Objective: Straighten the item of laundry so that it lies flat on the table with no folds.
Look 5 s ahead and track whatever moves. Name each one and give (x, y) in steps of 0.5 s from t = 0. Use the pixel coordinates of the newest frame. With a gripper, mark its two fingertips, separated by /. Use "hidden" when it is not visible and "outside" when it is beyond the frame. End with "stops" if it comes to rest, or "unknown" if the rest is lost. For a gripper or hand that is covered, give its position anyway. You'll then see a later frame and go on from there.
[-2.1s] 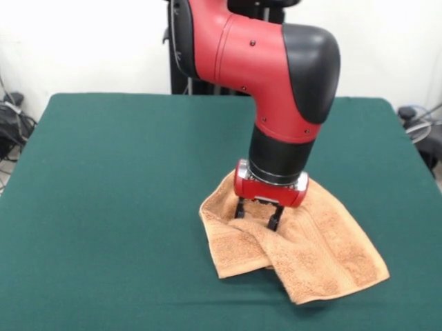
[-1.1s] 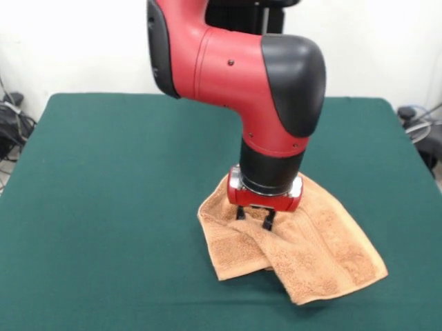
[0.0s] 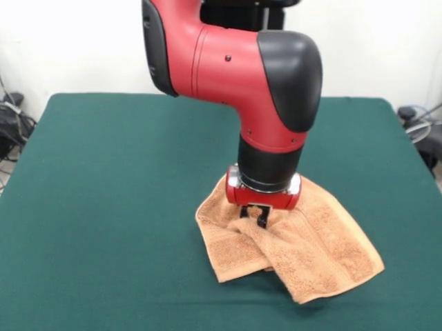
orange towel: (288, 234) (290, 235) (291, 230) (298, 214) (305, 185) (294, 177) (270, 188) (274, 182) (282, 171) (279, 177) (264, 215)
gripper: (256, 232)/(250, 232) (258, 228)/(253, 227) (264, 210)/(259, 209) (283, 185)/(277, 184) (293, 153)/(287, 153) (284, 142)/(277, 142) (258, 159)/(252, 158) (260, 153)/(255, 152) (277, 134)/(271, 134) (274, 129)/(261, 127) (273, 129)/(243, 125)

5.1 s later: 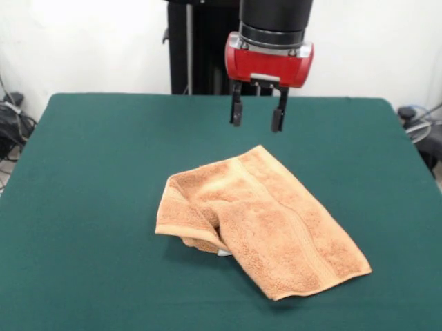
gripper: (273, 129)/(243, 125) (272, 132)/(243, 128) (264, 158)/(236, 153) (255, 175)/(229, 170) (237, 182)/(213, 177) (236, 189)/(213, 184) (237, 193)/(214, 188) (242, 186)/(217, 181) (239, 174)/(215, 169) (232, 170)/(209, 164) (232, 165)/(210, 160)

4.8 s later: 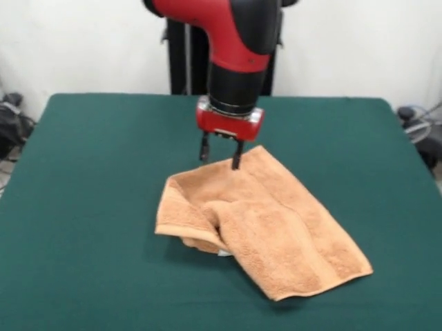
gripper: (231, 167)/(209, 162) (234, 164)/(212, 159) (235, 164)/(213, 159) (236, 164)/(214, 159) (237, 164)/(215, 159) (240, 164)/(218, 159) (248, 164)/(226, 160) (254, 163)/(232, 159) (250, 160)/(228, 156) (248, 156)/(227, 151) (247, 160)/(226, 156)

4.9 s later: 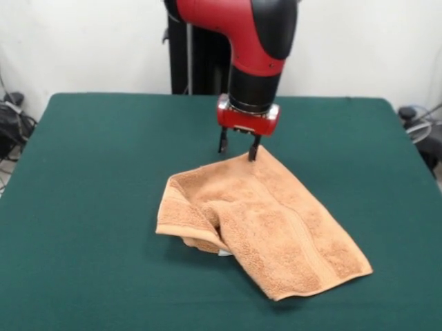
gripper: (248, 157)/(227, 153) (245, 175)/(222, 170) (245, 184)/(222, 179) (244, 184)/(222, 180) (242, 183)/(219, 178) (244, 163)/(220, 158) (257, 144)/(233, 140) (253, 141)/(229, 136) (252, 138)/(229, 134) (248, 145)/(225, 140) (245, 163)/(222, 158)

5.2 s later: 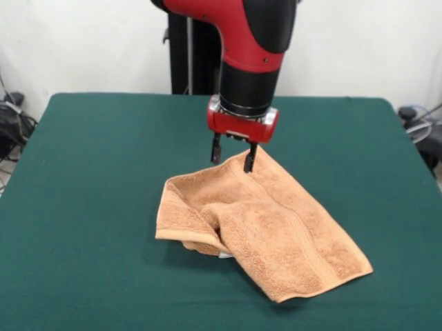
gripper: (244, 170)/(220, 164) (245, 176)/(220, 170) (244, 184)/(218, 179) (242, 192)/(216, 186) (237, 202)/(211, 196) (234, 209)/(210, 202) (237, 198)/(211, 192) (245, 188)/(217, 182) (247, 191)/(219, 185) (246, 201)/(218, 195) (245, 211)/(215, 205)

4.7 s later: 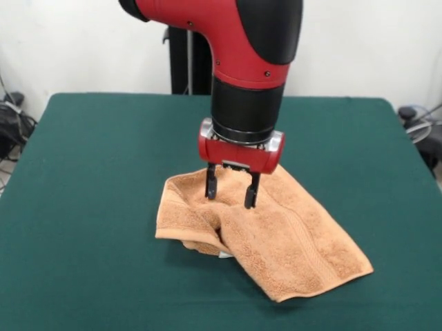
gripper: (246, 205)/(217, 199) (242, 216)/(213, 210) (241, 224)/(213, 218) (243, 227)/(216, 221) (244, 232)/(217, 227) (244, 235)/(217, 229) (237, 237)/(224, 234) (231, 236)/(230, 236) (231, 236)/(230, 236) (232, 230)/(231, 230) (235, 215)/(234, 215)

